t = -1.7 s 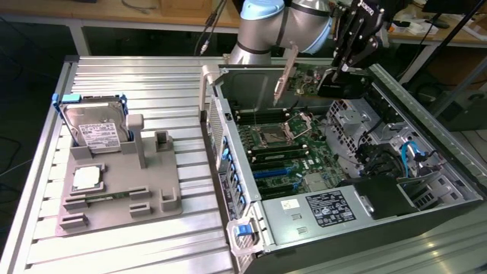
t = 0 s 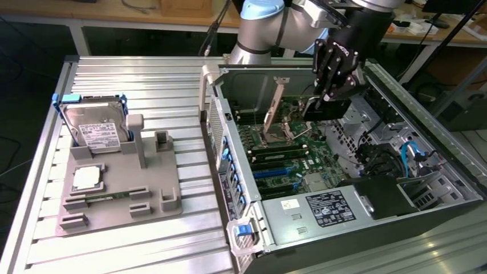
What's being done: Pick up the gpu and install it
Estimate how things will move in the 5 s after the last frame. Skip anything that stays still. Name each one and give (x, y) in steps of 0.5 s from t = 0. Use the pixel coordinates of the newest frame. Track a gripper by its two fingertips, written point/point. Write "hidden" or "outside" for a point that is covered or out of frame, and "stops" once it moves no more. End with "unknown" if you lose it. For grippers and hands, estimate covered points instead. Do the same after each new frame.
graphics card: (306, 107) (306, 107) (307, 106) (307, 106) (307, 105) (307, 105) (305, 107) (303, 109) (301, 113) (299, 117) (297, 120)
gripper: (316, 100)/(320, 106) (316, 100)/(320, 106) (318, 97)/(322, 103) (318, 97)/(322, 103) (318, 97)/(322, 103) (318, 97)/(322, 103) (317, 97)/(321, 103) (313, 100)/(317, 106) (311, 105)/(315, 112) (310, 110)/(314, 116) (309, 112)/(312, 119)

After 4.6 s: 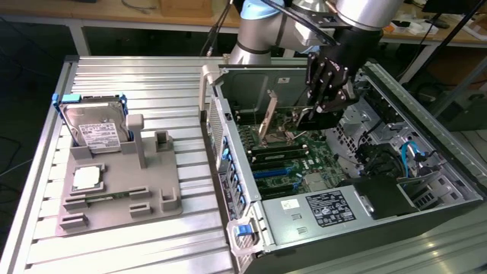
graphics card: (299, 118) (297, 120) (295, 122) (293, 125) (292, 128) (292, 131) (292, 134) (291, 138) (290, 142) (288, 145) (286, 148)
gripper: (310, 110)/(313, 117) (308, 113)/(312, 119) (307, 115)/(311, 121) (303, 116)/(306, 122) (302, 119)/(305, 125) (302, 122)/(305, 129) (302, 126)/(305, 132) (301, 130)/(304, 136) (301, 134)/(305, 141) (300, 137)/(304, 144) (295, 141)/(299, 147)

